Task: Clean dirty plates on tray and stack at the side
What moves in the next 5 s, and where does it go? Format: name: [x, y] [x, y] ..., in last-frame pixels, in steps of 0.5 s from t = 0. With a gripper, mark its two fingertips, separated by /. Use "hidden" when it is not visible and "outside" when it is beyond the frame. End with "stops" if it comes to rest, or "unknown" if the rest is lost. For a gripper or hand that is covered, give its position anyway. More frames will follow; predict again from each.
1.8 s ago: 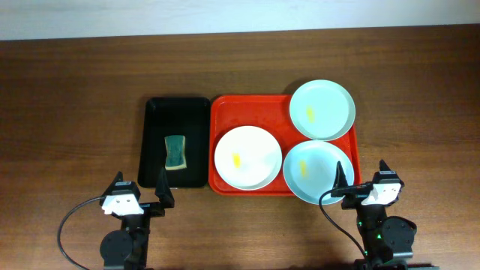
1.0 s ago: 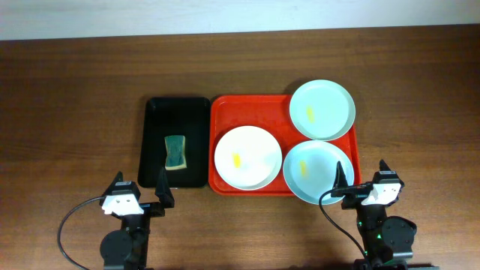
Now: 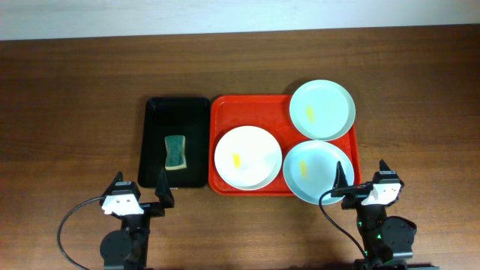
left gripper: [120, 172]/[163, 168] [120, 172]/[163, 168] [120, 172]/[163, 168] [120, 172]/[163, 168] [120, 172]/[163, 168] [113, 171]/[159, 167] [104, 171]/[153, 167] [104, 170]/[153, 166] [105, 169]/[154, 166] [106, 167]/[155, 165] [106, 163]/[154, 160]

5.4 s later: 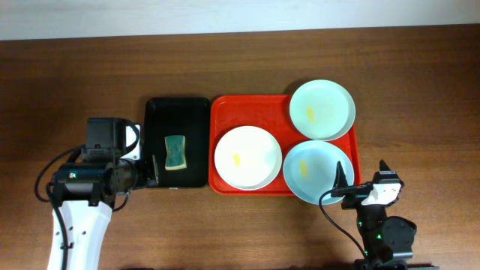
left gripper: [105, 159]/[154, 156] [110, 162]/[157, 160] [117, 160]/[161, 158] [119, 160]/[162, 158] [119, 160]/[162, 158] [118, 157]/[161, 155] [112, 147]/[157, 145] [110, 140]/[155, 138] [118, 140]/[160, 141] [125, 143]/[165, 144] [131, 146]/[170, 147]

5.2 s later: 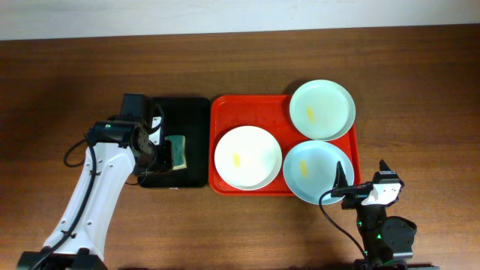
left gripper: [133, 147]/[172, 149] [133, 147]/[172, 149] [138, 145]/[174, 146] [147, 144]/[180, 146] [155, 146]/[186, 148] [159, 149]/[187, 150] [162, 151]/[187, 152] [167, 152]/[183, 153] [168, 148]/[179, 149] [168, 144]/[179, 145] [169, 142]/[181, 143]

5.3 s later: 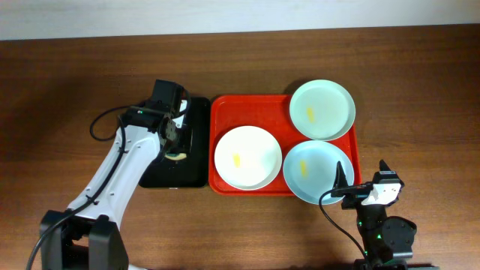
green and yellow sponge: [176, 142] [178, 141] [177, 140] [170, 133] [170, 139] [170, 141] [170, 140] [171, 137] [170, 128] [170, 123] [171, 124]
left gripper: [170, 141]/[181, 143] [172, 140]/[183, 142] [171, 139]/[182, 140] [164, 132]/[175, 133] [164, 138]/[175, 139] [164, 140]/[176, 141] [164, 139]/[176, 140] [165, 136]/[177, 137] [163, 128]/[177, 129] stops
right gripper: [339, 161]/[382, 160] [339, 161]/[382, 160] [339, 161]/[382, 160] [339, 161]/[382, 160] [339, 161]/[382, 160] [337, 162]/[380, 160] [331, 164]/[373, 159] [337, 163]/[383, 156] [336, 146]/[381, 142] [320, 138]/[359, 136] [301, 142]/[334, 139]

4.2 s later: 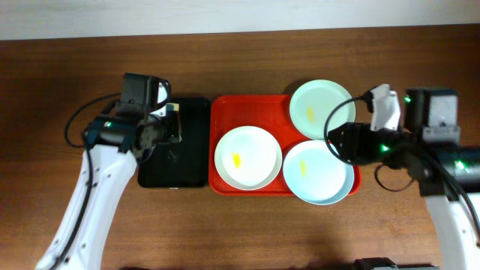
green and yellow sponge: [169, 123] [170, 124] [171, 124] [172, 125] [175, 126] [177, 124] [196, 124] [216, 130] [228, 139] [237, 145] [233, 140]
left gripper: [161, 124]/[178, 124] [162, 124]/[179, 125] [163, 125]/[179, 126] [164, 125]/[180, 126] [166, 126]/[182, 127] [169, 124]/[184, 126] [188, 124]/[202, 126] [208, 129]/[222, 131] [221, 137]/[235, 139] [229, 143]/[244, 145] [225, 139]/[240, 141]
right gripper: [331, 137]/[374, 134] [312, 140]/[349, 137] [293, 143]/[323, 140] [278, 146]/[302, 143] [278, 150]/[297, 148] [278, 152]/[291, 151] [275, 150]/[282, 150] stops

